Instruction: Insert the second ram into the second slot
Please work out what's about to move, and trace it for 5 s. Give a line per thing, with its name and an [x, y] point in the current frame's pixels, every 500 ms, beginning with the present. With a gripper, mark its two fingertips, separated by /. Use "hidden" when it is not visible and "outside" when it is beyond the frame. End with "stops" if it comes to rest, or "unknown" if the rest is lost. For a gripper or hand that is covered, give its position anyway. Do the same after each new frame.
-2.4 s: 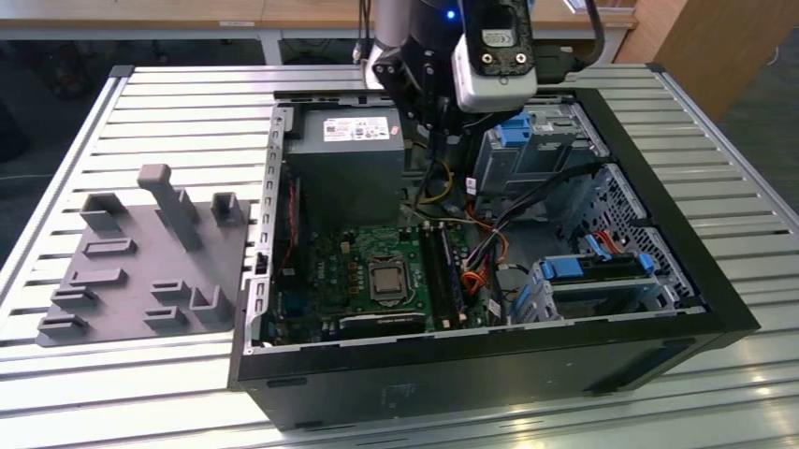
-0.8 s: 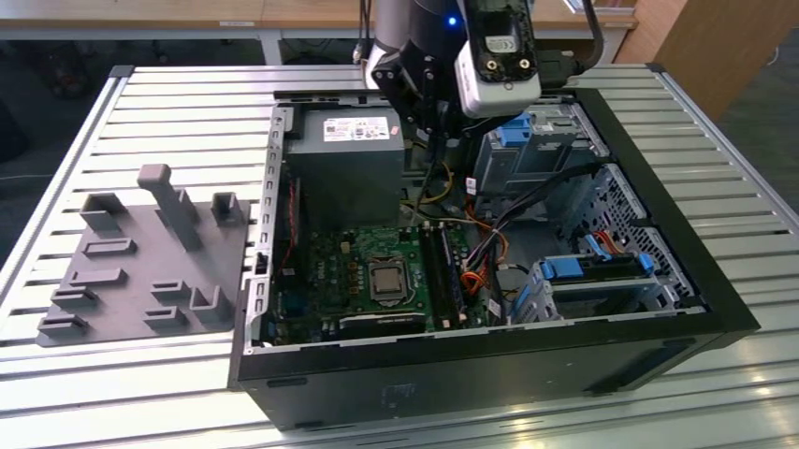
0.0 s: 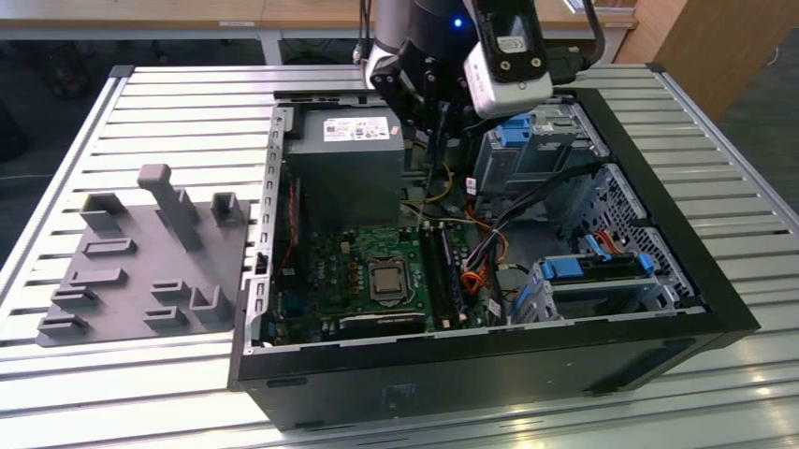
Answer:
blue RAM stick: [432, 178] [432, 179] [432, 180] [433, 182] [433, 183] [435, 185] [435, 187] [436, 190] [436, 194] [436, 197] [436, 201]
gripper: [439, 160]/[437, 159] [439, 160]/[436, 160] [439, 161]/[437, 161] [439, 163]/[437, 162] [438, 164]/[436, 164] [437, 165]/[435, 165] [437, 166]/[434, 166] [436, 167]/[434, 167] [435, 170]/[433, 171] [435, 175]/[432, 176] [435, 180]/[432, 181]

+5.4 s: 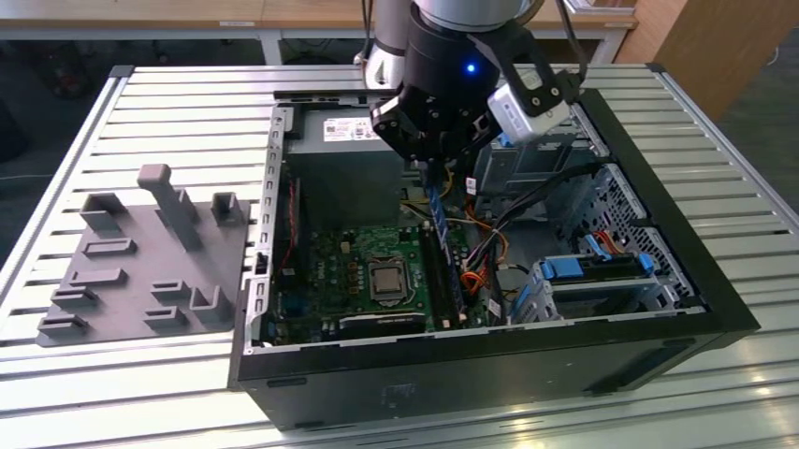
blue RAM stick: [436, 203] [436, 205] [436, 206] [436, 208] [436, 210] [436, 213] [436, 215] stops
gripper: [434, 182]/[432, 182] [434, 183]/[432, 183] [434, 184]/[432, 184] [434, 185]/[432, 185] [434, 187]/[431, 188] [433, 191]/[431, 191] [434, 193]/[432, 194] stops

